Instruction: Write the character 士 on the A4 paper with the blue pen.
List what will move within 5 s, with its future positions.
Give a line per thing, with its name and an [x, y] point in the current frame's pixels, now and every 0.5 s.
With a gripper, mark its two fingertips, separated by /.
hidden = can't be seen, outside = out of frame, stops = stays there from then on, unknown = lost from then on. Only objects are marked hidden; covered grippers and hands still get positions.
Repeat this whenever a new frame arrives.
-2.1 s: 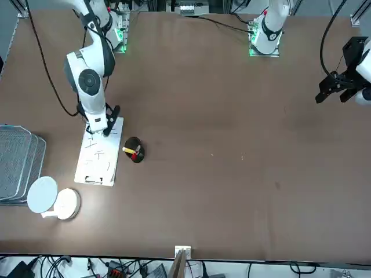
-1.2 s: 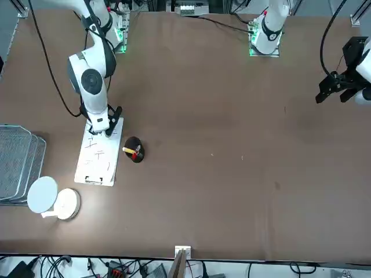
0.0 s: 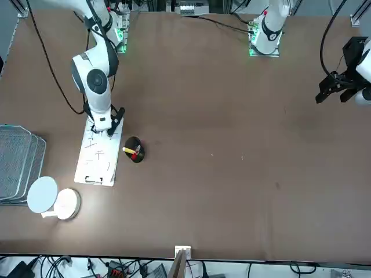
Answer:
blue pen: hidden hidden hidden hidden [112, 122] [108, 125] [103, 128] [99, 133] [110, 133] [121, 135] [127, 137]
left gripper: [105, 126]/[109, 125] [108, 124]/[112, 122] [110, 122]/[114, 121] [111, 120]/[115, 119] [110, 120]/[114, 119] [105, 122]/[109, 121] [100, 124]/[104, 123] [94, 128]/[99, 126] [105, 129]/[109, 127] [117, 131]/[121, 129] [123, 133]/[127, 131]

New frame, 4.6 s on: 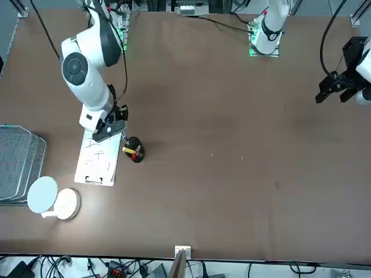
blue pen: [123, 136] [128, 138] [132, 140] [132, 142] [130, 145] [131, 146] [132, 146] [133, 146] [134, 144] stops
left gripper: [119, 131]/[123, 130] [124, 134]/[128, 132] [128, 136]/[132, 134] [129, 138]/[133, 137] [127, 141]/[131, 139] [127, 143]/[131, 141] [128, 144]/[132, 142] [127, 146]/[135, 142] [117, 142]/[129, 138] [95, 130]/[110, 128] [68, 118]/[88, 117]

